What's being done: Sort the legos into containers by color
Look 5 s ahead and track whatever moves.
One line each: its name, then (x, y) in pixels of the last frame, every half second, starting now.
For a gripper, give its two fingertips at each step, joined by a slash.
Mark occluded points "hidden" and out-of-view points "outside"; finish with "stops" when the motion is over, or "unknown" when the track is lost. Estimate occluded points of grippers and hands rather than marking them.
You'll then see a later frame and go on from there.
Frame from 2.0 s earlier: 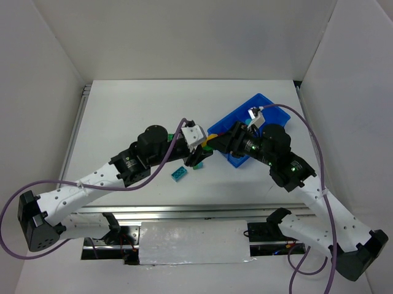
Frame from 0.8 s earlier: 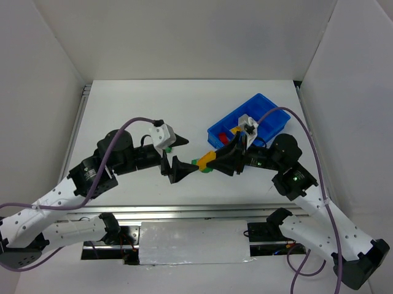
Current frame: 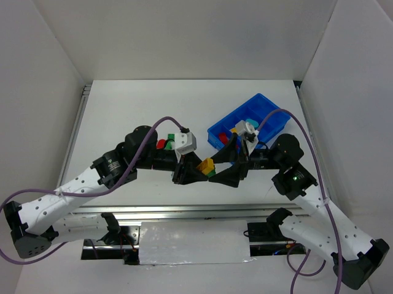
yellow lego brick: (206, 165) (206, 166) (205, 164) (202, 154) (220, 126) (242, 115) (245, 129) (244, 136) stops
long green lego piece: (210, 173) (210, 173) (210, 171) (215, 160) (251, 142) (281, 136) (282, 139) (278, 137) (267, 127) (274, 120) (279, 109)
robot's left gripper: (207, 168)/(208, 179) (207, 169)/(208, 180) (207, 167)/(208, 178) (199, 162)/(201, 173) (212, 115)/(220, 120) (236, 126)/(242, 130) (239, 123)/(249, 129) (227, 120)/(243, 127) (159, 114)/(181, 112) (117, 146)/(142, 143) (112, 152)/(137, 149)
robot's right gripper: (208, 178)/(206, 161) (209, 175)/(207, 163) (208, 173)/(208, 164) (215, 167)/(215, 159) (252, 128)/(259, 130) (287, 134)/(293, 138) (284, 137)/(291, 141) (280, 136)/(286, 141) (263, 125)/(270, 129) (281, 112)/(286, 118) (282, 105)/(286, 111)

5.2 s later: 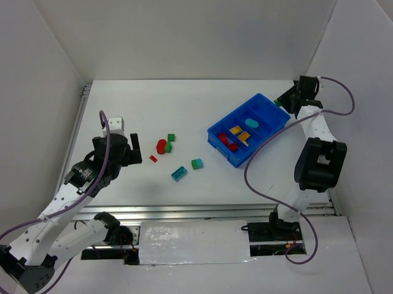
long green lego piece: (279, 102) (273, 104) (268, 113) hidden hidden hidden hidden hidden hidden hidden hidden
robot's left gripper: (113, 152)/(137, 150) (115, 151)/(139, 149) (117, 151)/(141, 150) (117, 151)/(141, 149) (144, 130)/(165, 128) (163, 135)/(180, 133) (168, 138)/(177, 138) (175, 137)/(183, 137) (207, 144)/(212, 150) (215, 146)/(219, 154) (216, 149)/(220, 158)
robot's right gripper: (279, 98)/(284, 104) (273, 101)/(278, 106) (270, 99)/(278, 109) (246, 94)/(258, 103) (224, 109)/(243, 116) (235, 127)/(253, 133) (233, 130)/(251, 135) (231, 135)/(248, 142) (225, 135)/(238, 142) (215, 148)/(226, 151) (214, 152)/(215, 152)

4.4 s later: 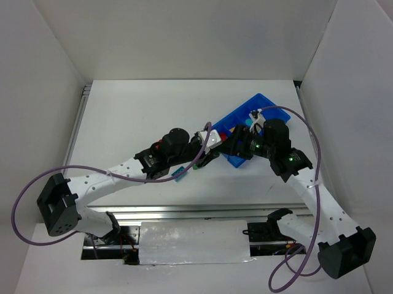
square green lego brick: hidden hidden (220, 148) (249, 121) (264, 112) hidden (263, 111) stops
robot's left gripper: (214, 146)/(219, 155) (217, 149)/(220, 158) (207, 136)/(221, 155) (173, 130)/(196, 138) (160, 146)/(182, 153) (159, 150)/(182, 153) (119, 147)/(142, 138) (120, 158)/(143, 154) (125, 157)/(147, 154) (130, 156)/(153, 154) (172, 156)/(186, 155)
robot's right gripper: (216, 147)/(227, 150) (213, 151)/(217, 152) (213, 150)/(216, 150) (253, 113)/(256, 117) (266, 102)/(271, 107) (254, 101)/(268, 112) (190, 151)/(209, 149) (190, 165)/(208, 161) (191, 166)/(202, 163) stops

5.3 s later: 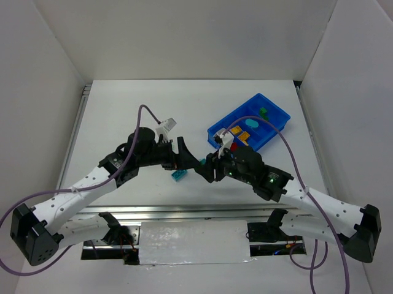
small green lego brick: hidden hidden (199, 167) (198, 168) (195, 177) (196, 188) (195, 188) (188, 176) (174, 164) (162, 166) (167, 164)
small teal lego brick: (203, 162) (206, 164) (205, 164) (203, 165) (199, 172) (201, 184) (203, 182) (222, 153) (234, 129) hidden (252, 122)
robot's left gripper: (187, 163)/(200, 163) (195, 165)/(204, 165) (199, 163)/(204, 162) (196, 160)/(201, 162) (195, 169)/(197, 175) (198, 180)/(198, 188) (198, 178)/(198, 187) (194, 175)/(194, 184) (165, 150)/(173, 153) (156, 156)/(164, 159) (160, 156)/(168, 160)
robot's right gripper: (196, 169)/(204, 163) (197, 172)/(205, 166) (197, 169)/(206, 163) (194, 172)/(209, 160) (202, 188)/(207, 170) (199, 189)/(201, 177) (200, 186)/(200, 179) (209, 172)/(210, 166) (247, 125)/(253, 129) (253, 110)/(259, 114) (246, 108)/(261, 117)

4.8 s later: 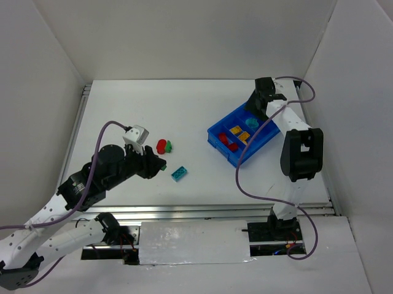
small green lego brick: (163, 166) (173, 161) (181, 160) (184, 163) (183, 162) (181, 160) (201, 138) (252, 96) (262, 109) (262, 113) hidden
robot's left gripper: (158, 157)/(166, 161) (168, 152)/(175, 157) (180, 151)/(185, 159) (183, 153)/(185, 164) (183, 153)/(185, 164) (180, 146)/(185, 164) (174, 133)/(186, 152) (151, 133)/(173, 137) (146, 157)/(167, 162) (154, 165)/(174, 169) (166, 172)/(184, 176)
robot's right gripper: (248, 110)/(261, 118) (222, 117)/(236, 124) (198, 151)/(197, 157) (191, 155)/(185, 163) (184, 158)/(182, 160) (183, 156)/(181, 159) (189, 138)/(188, 141) (256, 94)/(260, 98) (268, 108)/(272, 112) (265, 103)/(277, 113) (223, 111)/(241, 116)

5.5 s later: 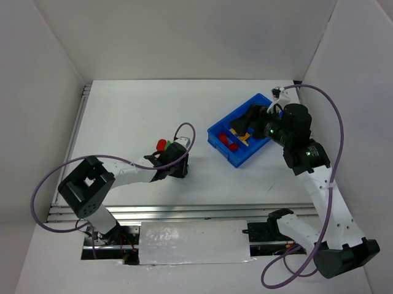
long teal lego brick: (182, 171) (194, 172) (195, 172) (207, 153) (239, 113) (243, 116) (244, 118) hidden hidden hidden (244, 118)
red oval lego piece: (161, 146) (161, 146) (161, 146) (161, 146) hidden (161, 146) (161, 146) (162, 146) (164, 147) (173, 149) (188, 152)
robot's left gripper: (180, 171)/(186, 172) (191, 172)/(197, 177) (192, 171)/(197, 177) (184, 158)/(200, 171) (162, 155)/(184, 160) (148, 153)/(171, 154) (154, 144)/(174, 143) (156, 144)/(175, 144) (156, 146)/(173, 146) (169, 151)/(183, 155) (193, 151)/(204, 161)
robot's right gripper: (230, 121)/(248, 123) (202, 156)/(215, 159) (193, 171)/(195, 171) (198, 157)/(202, 158) (243, 103)/(247, 107) (246, 106)/(259, 114) (241, 105)/(256, 114) (226, 125)/(242, 133) (221, 131)/(237, 138) (218, 133)/(232, 141) (197, 152)/(209, 157)

